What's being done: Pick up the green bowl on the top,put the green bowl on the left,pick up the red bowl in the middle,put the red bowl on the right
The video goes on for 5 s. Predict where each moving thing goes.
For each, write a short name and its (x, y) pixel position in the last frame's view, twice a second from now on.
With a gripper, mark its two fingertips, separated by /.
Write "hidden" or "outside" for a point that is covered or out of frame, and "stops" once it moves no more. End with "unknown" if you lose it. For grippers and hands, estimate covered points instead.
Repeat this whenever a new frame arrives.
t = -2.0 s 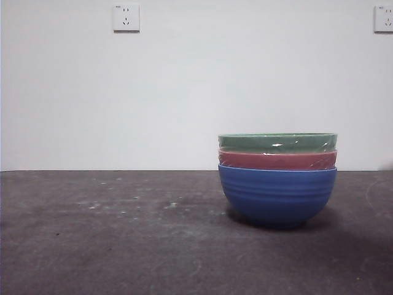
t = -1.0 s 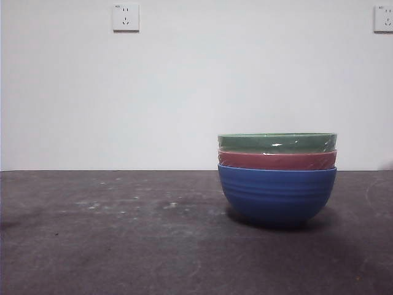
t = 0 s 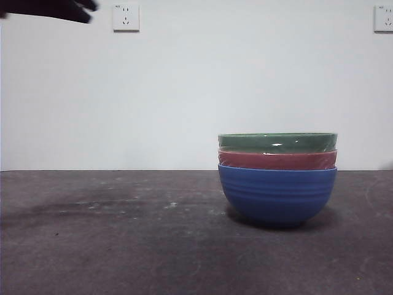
green bowl: (278, 163) (278, 163) (278, 163) (277, 162) (263, 144) (182, 88) (108, 132) (95, 184) stops
left gripper: (89, 20)/(96, 8) (214, 61)/(237, 42) (271, 130)/(292, 127) (280, 141)/(289, 144) (277, 112)/(284, 117) (204, 55)/(209, 59) (135, 106)/(140, 111) (123, 164)/(129, 166) (113, 111)/(141, 109) outside outside
right gripper: outside outside outside outside outside outside outside outside (343, 20)/(366, 34) (267, 103)/(287, 110) (244, 164)/(262, 162)

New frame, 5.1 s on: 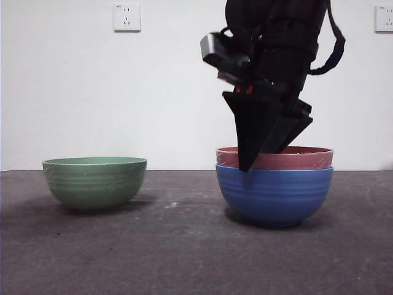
red bowl: (274, 178) (275, 178) (277, 175) (271, 118) (167, 121) (156, 201) stops
right gripper: (244, 170)/(262, 167) (244, 172)/(254, 167) (243, 158)/(251, 153) (240, 90)/(246, 86) (130, 86)/(138, 82) (117, 192)/(127, 184) outside outside outside outside outside

